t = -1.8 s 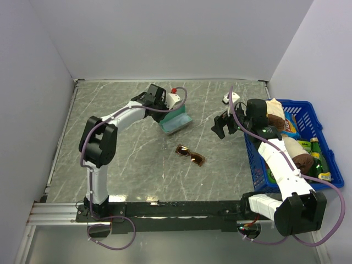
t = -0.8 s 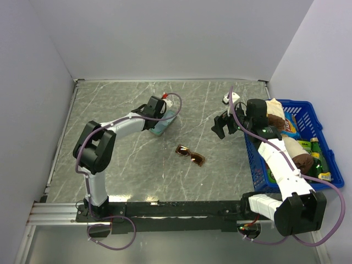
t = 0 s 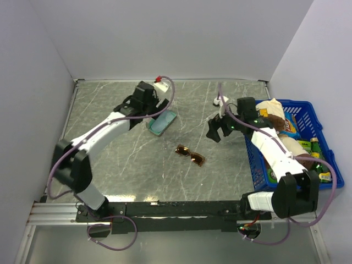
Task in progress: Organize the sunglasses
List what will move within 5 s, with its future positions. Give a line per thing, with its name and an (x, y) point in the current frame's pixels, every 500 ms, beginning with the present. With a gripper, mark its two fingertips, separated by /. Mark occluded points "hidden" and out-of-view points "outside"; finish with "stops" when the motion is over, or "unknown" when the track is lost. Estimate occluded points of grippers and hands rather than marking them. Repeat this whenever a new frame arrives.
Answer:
brown sunglasses: (190, 155) (190, 155) (190, 155) (190, 155) (190, 157) (190, 157) (188, 152) (191, 134) (191, 132) (192, 134) (192, 141)
robot's left gripper: (141, 97)/(156, 108) (108, 119)/(125, 129) (112, 125)/(128, 136) (112, 127)/(128, 138) (113, 127)/(128, 138) (113, 127)/(129, 138) (123, 127)/(136, 140) (149, 118)/(155, 135) (169, 109)/(174, 122) (179, 110)/(182, 122) (178, 109)/(181, 120)
robot's right gripper: (206, 135)/(217, 124) (191, 150)/(196, 141) (188, 153)/(191, 149) (189, 153)/(189, 153) (189, 158)/(191, 154) (188, 158)/(188, 157) (187, 155)/(187, 154) (189, 132)/(189, 131) (190, 133)/(190, 132) (191, 135)/(191, 134) (192, 143)/(192, 143)

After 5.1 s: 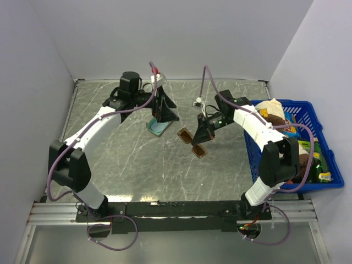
brown sunglasses: (192, 142) (191, 152) (189, 163) (186, 163) (186, 160) (186, 160) (186, 160) (186, 159) stops
robot's left gripper: (176, 107)/(179, 118) (161, 106)/(164, 117) (136, 116)/(140, 127) (128, 123)/(133, 134) (127, 123)/(134, 135) (127, 123)/(134, 135) (127, 124)/(134, 136) (127, 124)/(134, 136) (127, 124)/(134, 136) (110, 116)/(123, 128) (107, 132)/(122, 142)
robot's right gripper: (191, 143)/(191, 143) (193, 145)/(193, 144) (188, 167)/(187, 167) (186, 170)/(185, 165) (187, 163)/(186, 152) (191, 162)/(190, 148) (193, 165)/(191, 150) (193, 162)/(191, 150) stops

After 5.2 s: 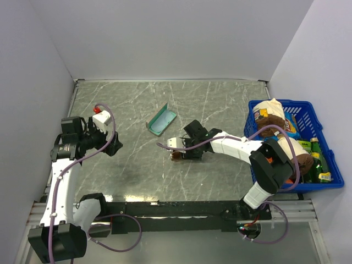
teal glasses case: (162, 120) (162, 120) (162, 120) (162, 120) (162, 120) (162, 120) (162, 120) (162, 120) (162, 121) (165, 124) (168, 131)
brown sunglasses: (185, 155) (187, 150) (191, 143) (194, 141) stops
robot's left gripper: (107, 134)/(122, 144) (107, 135)/(122, 146) (120, 108)/(133, 118) (150, 105)/(161, 114) (150, 104)/(161, 114) (145, 100)/(155, 108) (150, 108)/(159, 116) (154, 113)/(162, 120) (156, 115)/(161, 121) (158, 119)/(162, 123) (163, 127)/(167, 131)
robot's right gripper: (191, 158)/(191, 148) (193, 151)/(193, 141) (198, 146)/(198, 136) (201, 144)/(202, 134) (201, 146)/(202, 136) stops

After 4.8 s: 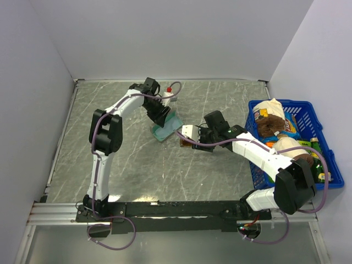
teal glasses case: (166, 126) (170, 135) (171, 137) stops
brown sunglasses: (195, 142) (195, 144) (195, 146) (192, 149) (185, 144) (179, 147) (177, 145) hidden hidden hidden hidden
robot's left gripper: (160, 123)/(164, 127) (167, 131)/(170, 136) (166, 127)/(172, 138) (145, 120)/(154, 132) (113, 136)/(126, 144) stops
robot's right gripper: (201, 147)/(202, 137) (201, 149)/(202, 139) (201, 151)/(202, 141) (198, 154)/(198, 144) (191, 147)/(190, 138) (187, 148)/(185, 139) (185, 145)/(182, 136) (183, 142)/(181, 132) stops

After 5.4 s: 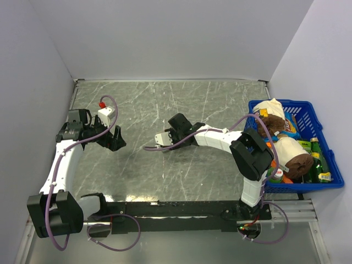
robot's right gripper: (181, 142)/(178, 132) (181, 142)/(178, 133) (181, 142)/(178, 133) (181, 142)/(179, 133) (181, 142)/(179, 133) (181, 142)/(179, 133) (180, 142)/(178, 133) (180, 142)/(178, 131) (181, 143)/(178, 132) (184, 144)/(181, 133) (186, 147)/(185, 128)

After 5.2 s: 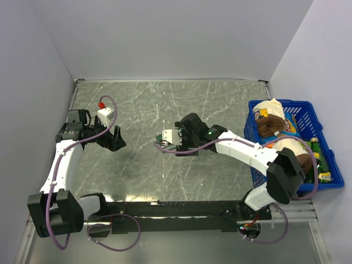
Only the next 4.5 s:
robot's left gripper: (113, 136)/(126, 144) (113, 136)/(126, 144) (113, 136)/(126, 144) (113, 135)/(126, 143) (113, 135)/(125, 143) (113, 135)/(125, 143) (113, 135)/(125, 143) (112, 129)/(125, 138) (136, 121)/(146, 132) (153, 118)/(160, 127)
robot's right gripper: (187, 149)/(187, 130) (189, 157)/(189, 139) (191, 157)/(194, 141) (191, 156)/(197, 141) (188, 149)/(194, 134) (187, 142)/(193, 128) (193, 141)/(201, 126) (194, 141)/(205, 134) (188, 145)/(197, 142) (187, 144)/(194, 143)

